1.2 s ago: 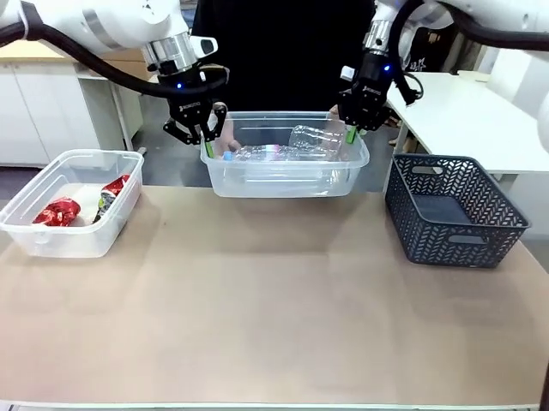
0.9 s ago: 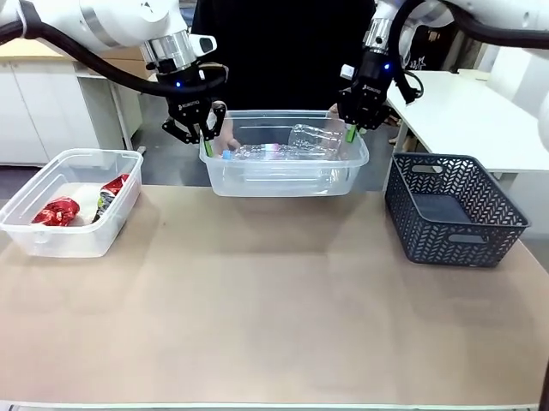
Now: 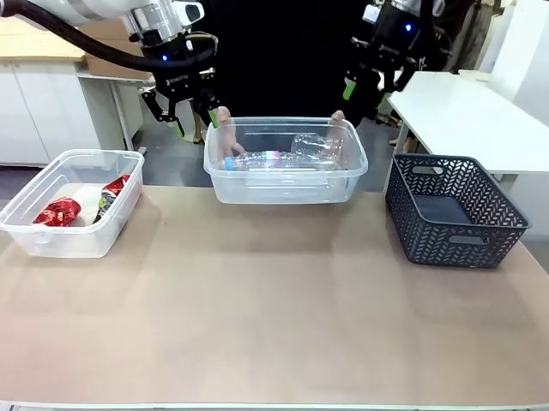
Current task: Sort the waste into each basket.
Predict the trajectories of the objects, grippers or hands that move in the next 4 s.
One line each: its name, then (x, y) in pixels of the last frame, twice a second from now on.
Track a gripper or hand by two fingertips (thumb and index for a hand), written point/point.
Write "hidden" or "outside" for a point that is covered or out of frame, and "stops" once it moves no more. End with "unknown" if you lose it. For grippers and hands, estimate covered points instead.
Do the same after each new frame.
clear plastic bin: (286, 160) (285, 161) (285, 162) (285, 162) (277, 160) (230, 172) (193, 185) (185, 194) (177, 202)
clear bottle with blue cap: (275, 163) (274, 163) (274, 164) (274, 164) (268, 162) (235, 172) (210, 183) (204, 192) (198, 201)
crumpled clear plastic bottle: (317, 151) (315, 151) (315, 152) (316, 152) (310, 151) (245, 175) (194, 197) (187, 206) (180, 216)
hand on the left: (224, 116)/(244, 152) (223, 116)/(243, 153) (223, 117)/(243, 154) (223, 117)/(245, 154) (218, 116)/(240, 153) (212, 124)/(222, 153) (208, 131)/(210, 154) outside outside
hand on the right: (335, 117)/(329, 152) (333, 118)/(328, 152) (333, 119)/(328, 153) (335, 118)/(329, 153) (329, 119)/(323, 152) (278, 154)/(271, 183) (255, 181)/(248, 205) (290, 182)/(288, 199) (326, 184)/(327, 193)
robot's left gripper: (215, 126)/(184, 135) (218, 117)/(178, 129) (216, 117)/(177, 129) (217, 114)/(177, 126) (185, 177)/(140, 183) (184, 188)/(140, 196) (24, 135)/(39, 189) outside/(4, 175) outside/(6, 173)
robot's right gripper: (375, 109)/(347, 100) (377, 135)/(341, 124) (379, 127)/(342, 116) (388, 114)/(349, 107) (464, 167)/(415, 169) (460, 165)/(414, 161) outside outside outside

